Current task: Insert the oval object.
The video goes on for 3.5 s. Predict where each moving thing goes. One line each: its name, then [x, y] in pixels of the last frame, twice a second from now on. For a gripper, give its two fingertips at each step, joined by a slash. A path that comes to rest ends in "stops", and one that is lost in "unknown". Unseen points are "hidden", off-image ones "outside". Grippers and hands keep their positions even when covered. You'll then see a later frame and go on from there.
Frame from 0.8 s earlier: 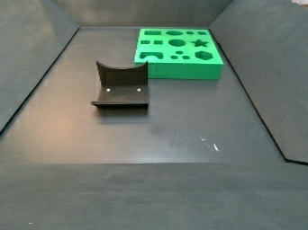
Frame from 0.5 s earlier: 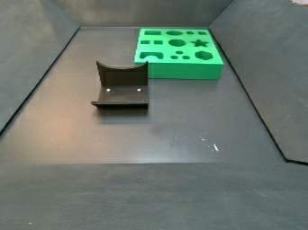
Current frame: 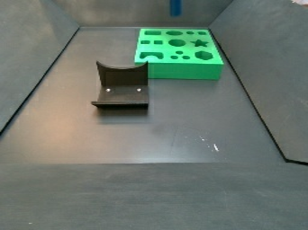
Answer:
blue oval peg: [176, 3] [182, 11] [183, 16] [179, 17] [177, 17] [177, 17] [176, 19] [176, 27]
robot gripper: outside [190, 8]/[177, 6] [187, 10]/[177, 7] [181, 12]/[177, 9] [177, 12]/[177, 9] [176, 13]/[177, 10] [175, 14]/[177, 11] [175, 24]/[177, 21]

